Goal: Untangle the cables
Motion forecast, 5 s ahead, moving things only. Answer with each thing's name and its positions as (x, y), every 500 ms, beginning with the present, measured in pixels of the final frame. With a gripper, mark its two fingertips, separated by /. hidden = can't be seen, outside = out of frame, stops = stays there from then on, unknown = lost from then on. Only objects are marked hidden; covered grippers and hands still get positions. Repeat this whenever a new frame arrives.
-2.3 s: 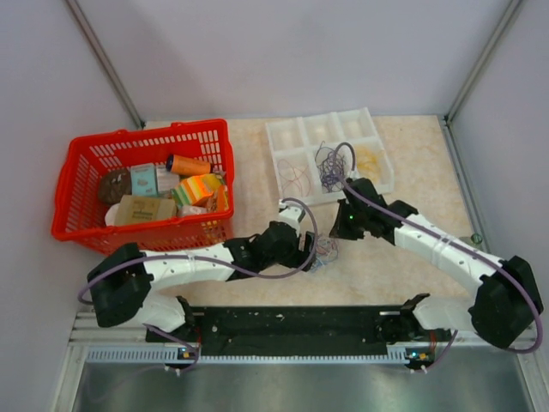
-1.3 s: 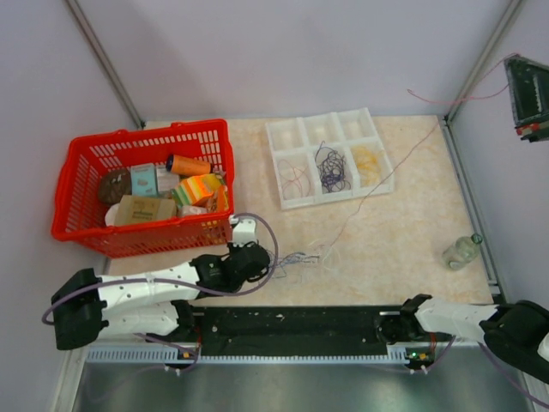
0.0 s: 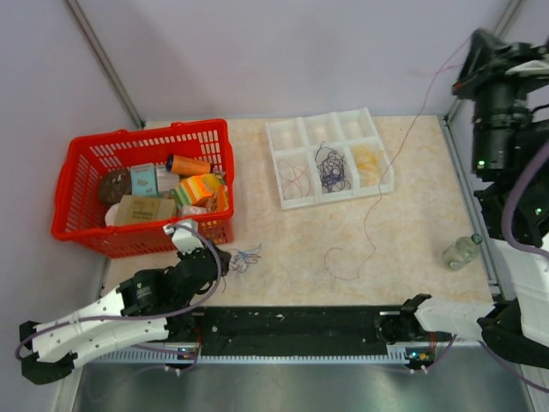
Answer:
red cable: (386, 172) (355, 222) (429, 210) (421, 197) (343, 229) (329, 261) (329, 263) (338, 253) (355, 248) (357, 251) (347, 236)
white cable: (320, 276) (320, 276) (319, 276) (298, 264) (261, 232) (278, 250) (278, 251) (264, 250) (263, 254) (267, 257) (267, 257)
white cable: (253, 270) (253, 275) hidden hidden (262, 279) stops
blue cable: (245, 258) (241, 278) hidden hidden (248, 270) stops
purple cable: (237, 263) (237, 281) (242, 270) (242, 271) (239, 275) stops
robot's left gripper: (216, 256)/(229, 254) (268, 252)/(286, 261) (310, 275)/(327, 290) (276, 260)/(276, 260) (251, 232)/(251, 232) (276, 242)/(276, 242) (279, 242)/(279, 242) (249, 238)/(249, 238) (237, 244)/(237, 244) (267, 247)/(267, 247) (268, 248)/(268, 248)
robot's right gripper: (474, 28)/(474, 28) (392, 145)/(392, 145) (503, 134)/(504, 134) outside (409, 173)/(409, 173) (352, 227)/(376, 239) (310, 243)/(318, 258) (352, 225)/(352, 225) (379, 224)/(379, 224) (370, 261)/(383, 267) (361, 266)/(379, 275)

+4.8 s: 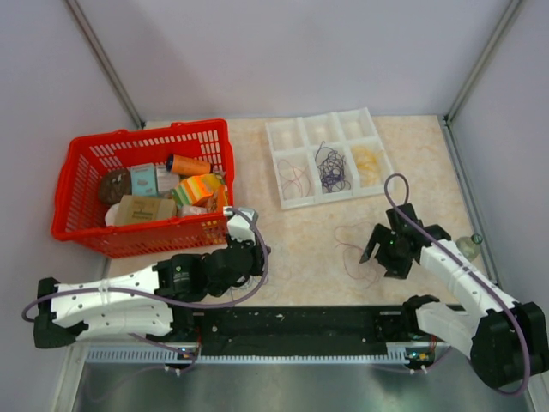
red cable: (359, 252) (325, 204) (300, 168) (298, 174) (296, 179) (296, 180) (296, 181) (296, 178) stops
white cable: (268, 257) (267, 259) (266, 260) (266, 260) (266, 260) (266, 260) (266, 260) (266, 260) (266, 260) (271, 260) (296, 257)
robot's left gripper: (268, 248)/(268, 248) (266, 250)/(266, 250) (262, 249)/(262, 249) (260, 247)/(260, 247) (258, 246)/(258, 246) (256, 246)/(256, 246) (259, 248)/(259, 248) (262, 250)/(262, 250) (264, 249)/(264, 249) (273, 247)/(273, 247) (302, 238)/(302, 238)
robot's right gripper: (362, 262)/(385, 274) (366, 262)/(367, 262) (324, 174)/(324, 174) (307, 176)/(308, 176) (289, 172)/(307, 164) (288, 194)/(298, 183) (286, 188)/(288, 184) (296, 162)/(297, 162) (297, 179)/(298, 179) (295, 183)/(316, 181) (312, 247)/(326, 237)

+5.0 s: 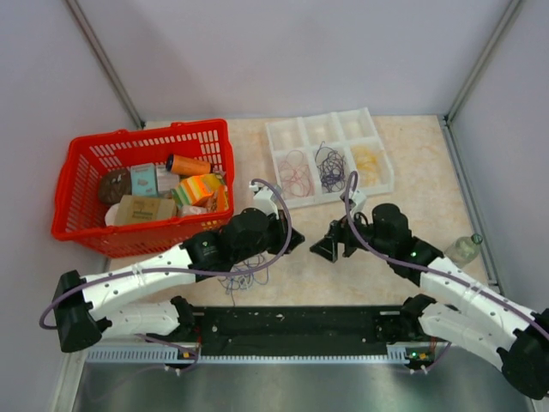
white cable: (298, 257) (299, 255) (315, 220) (327, 180) (330, 172) (342, 154) (343, 139) (347, 132) (353, 127) stops
white cable: (262, 279) (262, 279) (262, 279) (265, 277) (271, 274) (275, 272) (280, 270) stops
robot's left gripper: (302, 237)/(302, 237) (299, 239)/(299, 239) (283, 246)/(286, 247) (289, 243)/(307, 253) (313, 211)/(334, 224) (295, 245)/(301, 248) (262, 238)/(282, 246) (256, 231)/(279, 241) (255, 229)/(277, 239) (247, 240)/(269, 243) (239, 254)/(258, 253)
robot's right gripper: (311, 247)/(324, 236) (312, 238)/(312, 238) (332, 203)/(332, 202) (345, 171)/(345, 171) (343, 170)/(344, 170) (375, 138)/(375, 138) (336, 126)/(336, 126) (358, 106)/(358, 106) (348, 120)/(364, 120) (304, 225)/(324, 218) (290, 264)/(304, 257)

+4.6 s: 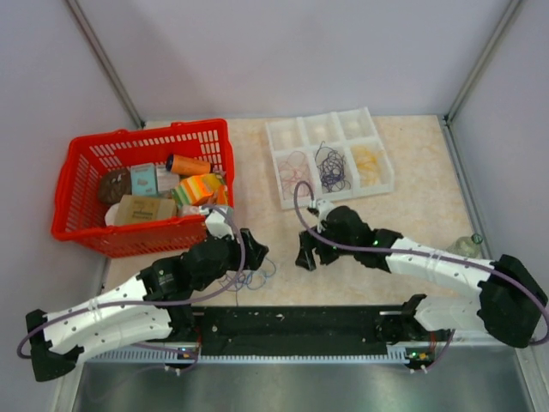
white cable: (281, 270) (281, 270) (281, 270) (318, 224) (332, 183) (333, 162) (353, 112) (350, 125) (353, 127) (353, 127) hidden
blue cable: (249, 276) (250, 276) (251, 275) (299, 241) (328, 211) (293, 229) (308, 254) (304, 252) (304, 253) (304, 253) (311, 262)
purple cable: (239, 276) (239, 276) (241, 276) (297, 247) (330, 222) (277, 257) (300, 253) (299, 256) (299, 257) (299, 257) (295, 263)
robot's left gripper: (245, 246)/(266, 248) (238, 255)/(258, 254) (239, 256)/(259, 255) (243, 255)/(264, 255) (269, 232)/(294, 241) (291, 212)/(310, 223) (291, 250)/(291, 250) (293, 250)/(293, 250) (294, 252)/(294, 252) (296, 252)/(296, 252) (294, 248)/(301, 252)
robot's right gripper: (297, 260)/(315, 251) (288, 262)/(297, 257) (301, 261)/(301, 261) (338, 196)/(338, 196) (352, 165)/(352, 165) (348, 161)/(348, 161) (385, 103)/(385, 103) (354, 95)/(354, 95) (364, 100)/(365, 100) (362, 111)/(362, 111) (344, 131)/(367, 129)

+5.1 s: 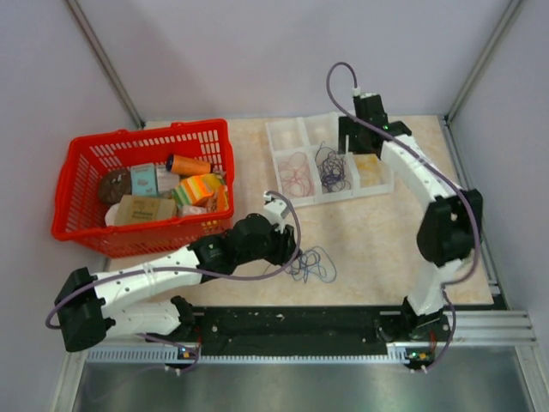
blue cable: (312, 264) (314, 264) (312, 264) (324, 243) (345, 227) (359, 229) (348, 230) (345, 239) (343, 242) (339, 222) (329, 159)
purple cable: (294, 264) (296, 264) (294, 264) (281, 240) (233, 218) (195, 213) (244, 222) (262, 249) (278, 253) (278, 265) (278, 265)
robot's left gripper: (291, 247)/(301, 252) (277, 258)/(298, 263) (284, 262)/(289, 263) (257, 233)/(257, 233) (189, 202)/(189, 202) (106, 173)/(106, 173) (232, 198)/(232, 198) (259, 230)/(259, 230) (275, 248)/(275, 248) stops
robot's right gripper: (342, 149)/(364, 148) (322, 265)/(338, 263) (314, 268)/(326, 273) (358, 229)/(358, 229) (389, 223)/(389, 223) (395, 223)/(395, 223) (359, 236)/(363, 237) (342, 233)/(371, 237) (344, 242)/(355, 242) (349, 225)/(349, 225) (343, 124)/(343, 124)

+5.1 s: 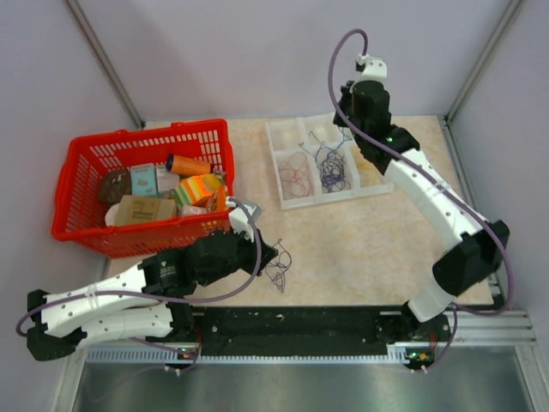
blue cable: (327, 142) (319, 133) (315, 134) stops
purple cable: (278, 265) (276, 266) (273, 265) (272, 268) (270, 272) (266, 272) (264, 274) (270, 281) (289, 267) (318, 188) (331, 164)
robot's left gripper: (277, 251)/(277, 251) (275, 249)/(275, 249) (272, 245)/(272, 245) (276, 247)/(276, 247) (257, 247)/(274, 249) (208, 236)/(224, 237) (196, 240)/(213, 241) (198, 240)/(215, 241) (201, 239)/(218, 240) (220, 239)/(237, 241) (226, 239)/(242, 241)
robot's right gripper: (340, 104)/(340, 104) (331, 77)/(331, 77) (312, 105)/(322, 103) (315, 133)/(344, 131) (318, 246)/(342, 244) (260, 262)/(282, 245) (248, 249)/(276, 242) (264, 269)/(285, 267) (289, 257)/(289, 257) (339, 162)/(339, 162) (331, 154)/(331, 154)

